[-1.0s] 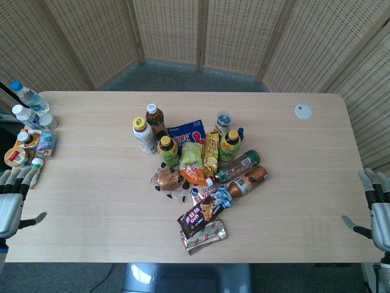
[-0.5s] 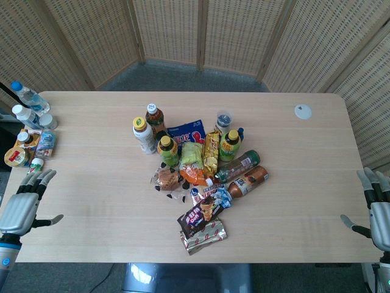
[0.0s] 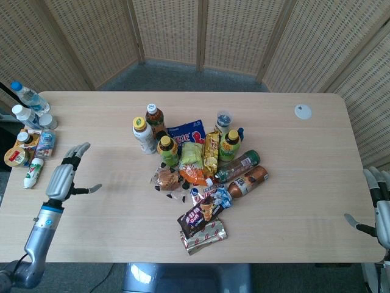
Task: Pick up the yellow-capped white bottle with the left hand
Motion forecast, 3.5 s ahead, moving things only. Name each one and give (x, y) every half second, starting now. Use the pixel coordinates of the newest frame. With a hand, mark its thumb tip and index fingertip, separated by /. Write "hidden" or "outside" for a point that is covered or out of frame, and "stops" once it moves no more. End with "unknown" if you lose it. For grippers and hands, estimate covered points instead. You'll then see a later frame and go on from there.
yellow-capped white bottle: (144, 136) (144, 136) (144, 136) (144, 136) (145, 136) (145, 135) (139, 131) (128, 126)
left robot hand: (101, 185)/(90, 144) (124, 165)/(108, 127) (134, 155)/(115, 120) (146, 152)/(128, 116) (153, 149)/(137, 114) (154, 146)/(140, 117) (147, 141)/(135, 117) (136, 135)/(125, 112)

